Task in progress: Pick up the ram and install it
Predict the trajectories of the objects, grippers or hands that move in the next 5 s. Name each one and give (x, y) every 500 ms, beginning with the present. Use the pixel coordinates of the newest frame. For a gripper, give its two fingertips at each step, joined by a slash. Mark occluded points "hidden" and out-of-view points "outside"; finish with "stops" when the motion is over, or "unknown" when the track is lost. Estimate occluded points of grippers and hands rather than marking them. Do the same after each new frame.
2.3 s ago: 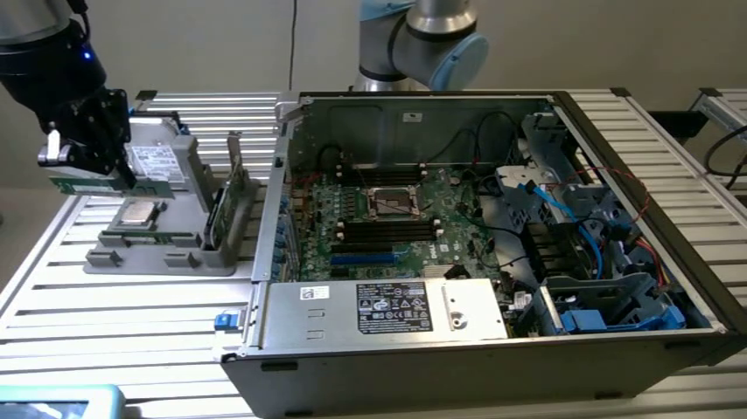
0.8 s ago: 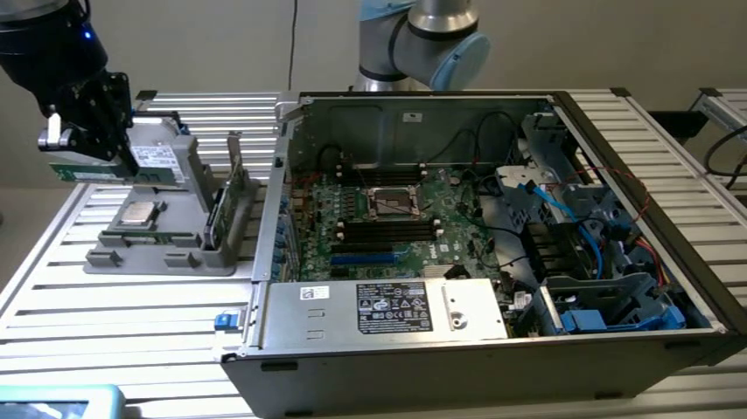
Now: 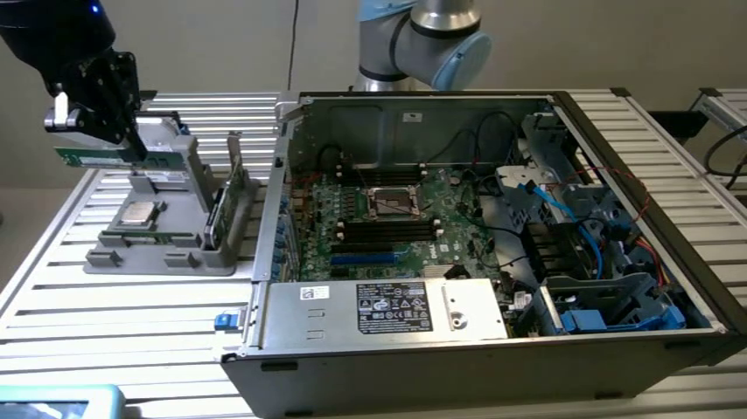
green RAM stick: (120, 159) (126, 147) (137, 139) (150, 134) (162, 133) (177, 133) (190, 133) (208, 134) (228, 136) (250, 136) (274, 137)
gripper: (138, 156)/(136, 158) (142, 143)/(141, 145) (155, 135)/(154, 137) (169, 132)/(168, 134) (182, 131)/(181, 133) (196, 130)/(195, 132) (210, 130)/(209, 132) (228, 132)/(227, 134) (250, 134)/(249, 136) (272, 135)/(272, 137) (295, 135)/(295, 137)

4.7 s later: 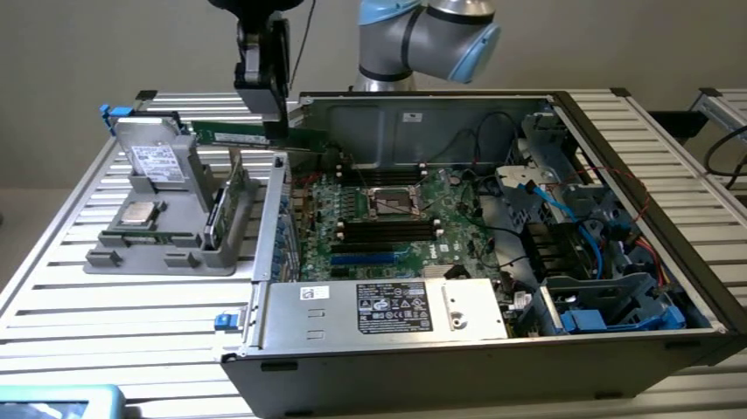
green RAM stick: (259, 136) (283, 137) (308, 139) (332, 140) (356, 141) (371, 139) (379, 138) (382, 135) (383, 132) stops
gripper: (281, 135)/(281, 137) (304, 135)/(304, 137) (326, 136)/(326, 138) (349, 138)/(349, 140) (371, 140)/(371, 142) (389, 138)/(389, 140) (397, 135)/(397, 137) (398, 133)/(398, 135) (398, 128)/(398, 130) (398, 125)/(398, 127) (397, 122)/(398, 124)

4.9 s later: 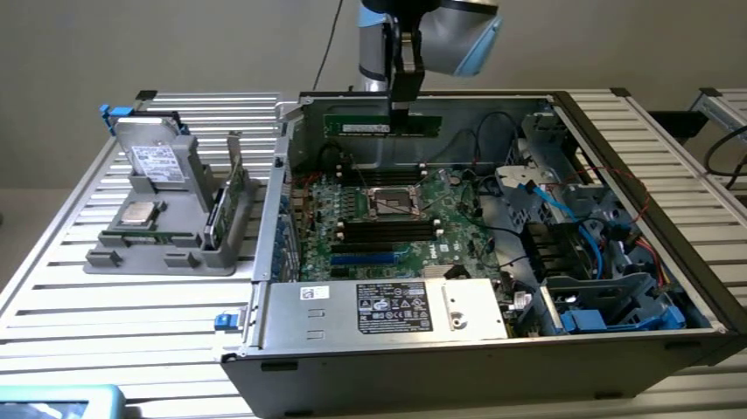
green RAM stick: (383, 126) (383, 129) (383, 132) (383, 135) (383, 140) (384, 146) (385, 152) (387, 158) (388, 164) (390, 169) (391, 174)
gripper: (397, 123)/(398, 124) (397, 120)/(398, 122) (397, 125)/(398, 127) (397, 131)/(397, 133) (397, 137)/(397, 139) (400, 143)/(400, 145) (400, 149)/(400, 151) (400, 157)/(400, 158) (400, 164)/(401, 165) (402, 167)/(402, 169) (405, 171)/(405, 172)

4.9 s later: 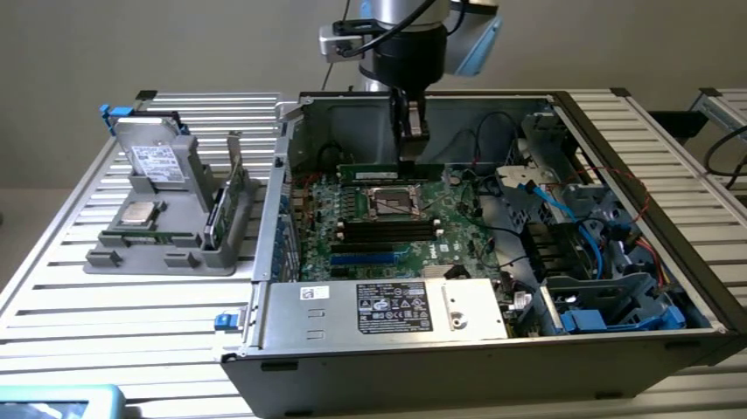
green RAM stick: (391, 173) (392, 177) (394, 181) (394, 186) (394, 191) (394, 195) (394, 199) (393, 202) (393, 205) stops
gripper: (404, 170)/(404, 172) (405, 173)/(405, 175) (407, 179)/(408, 180) (407, 184)/(407, 185) (406, 188)/(407, 190) (406, 193)/(406, 195) (406, 197)/(406, 199) (405, 198)/(405, 200) (404, 201)/(404, 202) (404, 205)/(404, 206) (403, 207)/(404, 209)

